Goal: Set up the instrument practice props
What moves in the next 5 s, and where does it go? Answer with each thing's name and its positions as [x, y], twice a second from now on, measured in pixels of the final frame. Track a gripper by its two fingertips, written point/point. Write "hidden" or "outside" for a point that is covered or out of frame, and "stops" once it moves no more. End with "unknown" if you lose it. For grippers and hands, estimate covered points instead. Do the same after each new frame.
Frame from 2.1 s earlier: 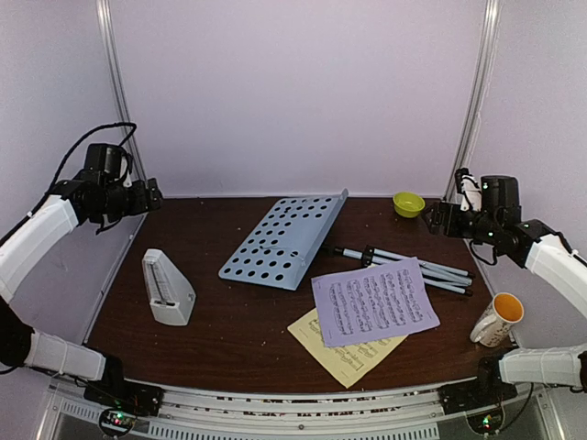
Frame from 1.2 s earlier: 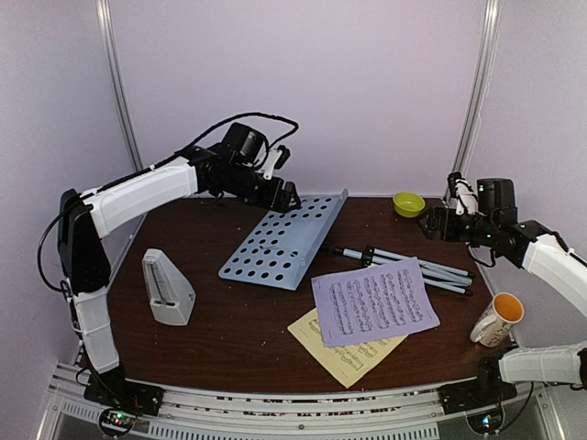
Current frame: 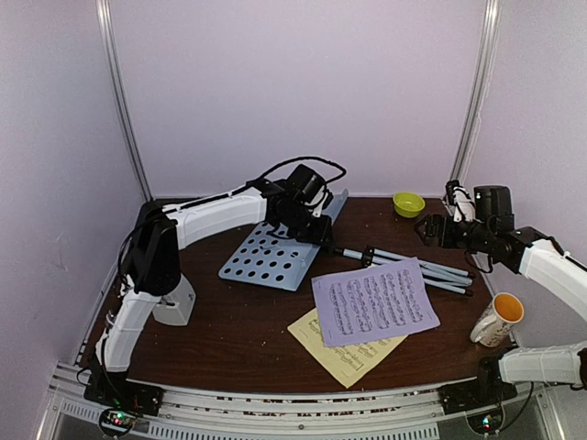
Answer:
light blue music stand: [316, 247] [316, 247] [314, 234] [315, 193] [324, 141] [337, 114] [344, 114] [351, 136] [354, 177] [353, 192] [352, 169]
purple sheet music: [373, 302] [373, 302] [374, 301] [374, 300] [374, 302] [370, 317] [368, 332] [367, 336] stops
left gripper: [334, 237]/[327, 247] [332, 236]/[325, 245] [327, 220]/[320, 230] [327, 188]/[319, 197] [334, 156]/[326, 166] [346, 149]/[340, 161] [348, 143]/[340, 156] [343, 102]/[331, 118] [318, 92]/[308, 112] [300, 129]/[288, 155] [303, 204]/[285, 234]
right gripper: [414, 226]/[425, 243] [414, 226]/[425, 243] [416, 225]/[427, 242] [410, 221]/[422, 241] [394, 214]/[408, 237] [371, 203]/[384, 224] [367, 199]/[380, 222] [371, 202]/[383, 226] [375, 212]/[385, 233] [376, 213]/[386, 234] [376, 200]/[387, 224]

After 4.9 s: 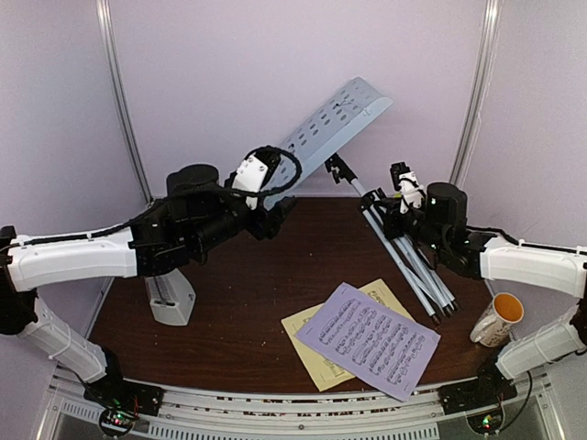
light blue music stand: [350, 174] [359, 138] [354, 117] [342, 110] [354, 96] [368, 92] [379, 92] [349, 93] [318, 92] [308, 90] [295, 86]
left gripper: [296, 198]/[278, 229] [347, 242]/[330, 267] [372, 256]/[352, 278] [377, 260]/[362, 279] [366, 248]/[357, 266] [345, 232]/[338, 249] [319, 226]/[310, 242] [303, 223]/[294, 239] [294, 224]/[285, 241] [290, 226]/[281, 242] [283, 224]/[274, 240]
right gripper: [375, 203]/[387, 227] [381, 178]/[389, 200] [377, 166]/[384, 191] [365, 168]/[374, 192] [368, 161]/[373, 189] [365, 164]/[370, 190] [354, 177]/[360, 199] [330, 182]/[339, 201] [314, 183]/[322, 202] [309, 185]/[318, 203] [304, 191]/[314, 212]

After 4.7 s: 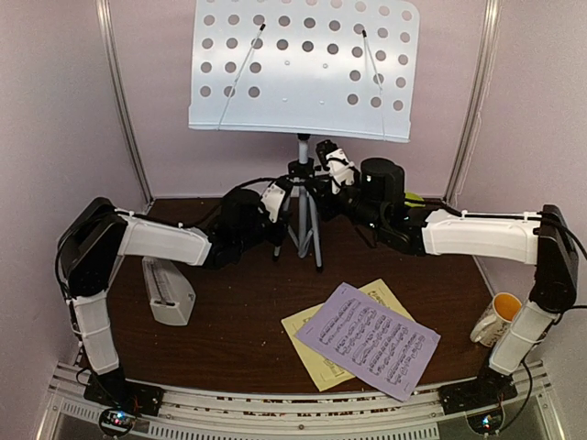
light blue music stand: [303, 88] [287, 83] [284, 82] [284, 82] [293, 84] [295, 86] [296, 87] stops
left gripper: [288, 226]/[279, 243] [279, 222]/[270, 237] [277, 221]/[269, 236] [277, 221]/[269, 236] [276, 224]/[266, 241] [276, 229]/[267, 245] [277, 233]/[267, 249] [277, 233]/[267, 249] [276, 231]/[266, 247] [278, 230]/[264, 247] [276, 235]/[264, 249]
right gripper: [307, 183]/[316, 203] [301, 199]/[312, 221] [292, 214]/[304, 234] [289, 200]/[300, 223] [293, 204]/[303, 225] [300, 210]/[311, 229] [306, 215]/[318, 232] [311, 217]/[323, 233] [314, 215]/[325, 231] [314, 220]/[327, 234] [325, 245]/[336, 257]

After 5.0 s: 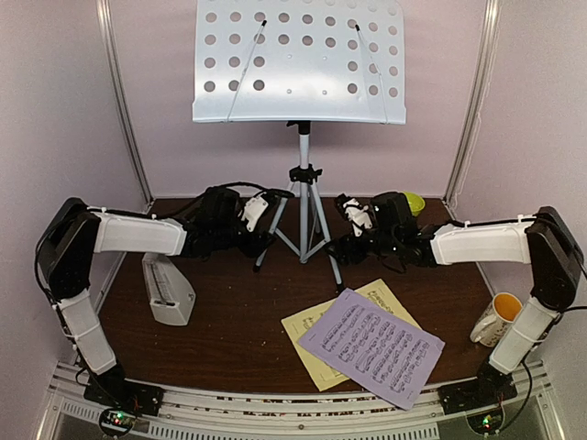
light blue music stand: [301, 88] [303, 87] [304, 85] [305, 84] [303, 84] [302, 87] [304, 80] [302, 76] [299, 78] stops
left gripper: [276, 236]/[264, 249] [282, 233]/[269, 247] [279, 242]/[267, 255] [280, 239]/[268, 252] [277, 242]/[264, 256] [272, 254]/[257, 269] [271, 243]/[255, 258] [268, 230]/[253, 244] [263, 225]/[248, 239] stops
right gripper: [326, 247]/[337, 258] [322, 254]/[335, 265] [326, 251]/[339, 265] [327, 249]/[340, 264] [333, 254]/[346, 268] [345, 265]/[360, 280] [346, 253]/[360, 269] [336, 245]/[348, 261] [325, 246]/[336, 263] [317, 250]/[330, 267] [308, 270]/[323, 286]

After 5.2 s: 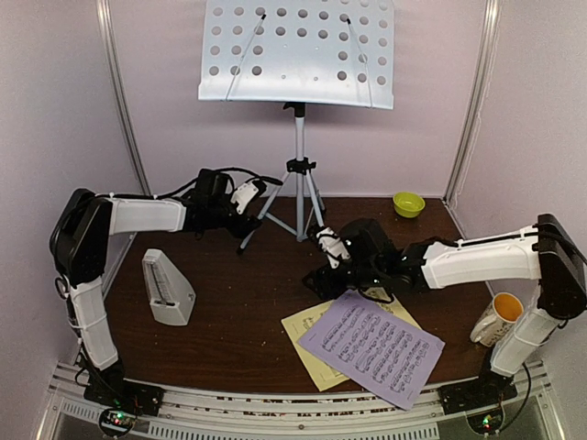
light blue music stand: [297, 79] [297, 79] [297, 79] [297, 79] [297, 79] [297, 79] [294, 80] [286, 84] [281, 93] stops
purple sheet music: [372, 347] [373, 347] [391, 340] [413, 320] [409, 308] stops
yellow sheet music: [353, 334] [355, 333] [381, 316] [405, 297] [403, 289] stops
left gripper: [261, 222]/[246, 236] [259, 224]/[244, 238] [256, 222]/[241, 238] [255, 222]/[240, 237] [259, 223]/[243, 237] [267, 217]/[250, 228] [263, 220]/[247, 231] [254, 236]/[238, 247] [246, 260]/[231, 269] [242, 260]/[226, 275] [238, 246]/[221, 266]
right gripper: [304, 280]/[320, 295] [316, 324]/[329, 337] [351, 297]/[361, 309] [377, 273]/[383, 283] [363, 255]/[370, 266] [320, 247]/[333, 258] [313, 243]/[326, 257] [313, 260]/[326, 273] [313, 288]/[327, 304] [328, 289]/[345, 307] [345, 316]/[362, 335]

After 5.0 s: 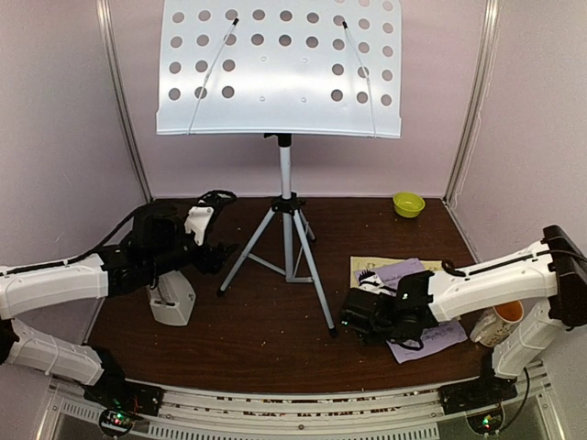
purple sheet music: [409, 308] [410, 307] [412, 306] [415, 304] [400, 287] [377, 263] [344, 255] [310, 248] [297, 250] [294, 257] [295, 261]
left gripper: [238, 245]/[220, 265] [234, 243]/[218, 264] [233, 242]/[216, 263] [230, 228]/[213, 252] [230, 228]/[212, 251] [223, 212]/[239, 238] [244, 214]/[252, 238] [265, 216]/[264, 238] [280, 222]/[277, 234] [276, 229]/[274, 238] [273, 233]/[271, 241]
right gripper: [346, 318]/[363, 337] [338, 332]/[359, 343] [342, 328]/[362, 339] [352, 319]/[370, 330] [380, 308]/[392, 320] [397, 285]/[407, 300] [348, 288]/[359, 304] [299, 291]/[311, 307] [278, 298]/[291, 314] [275, 304]/[288, 320] [280, 310]/[293, 325]

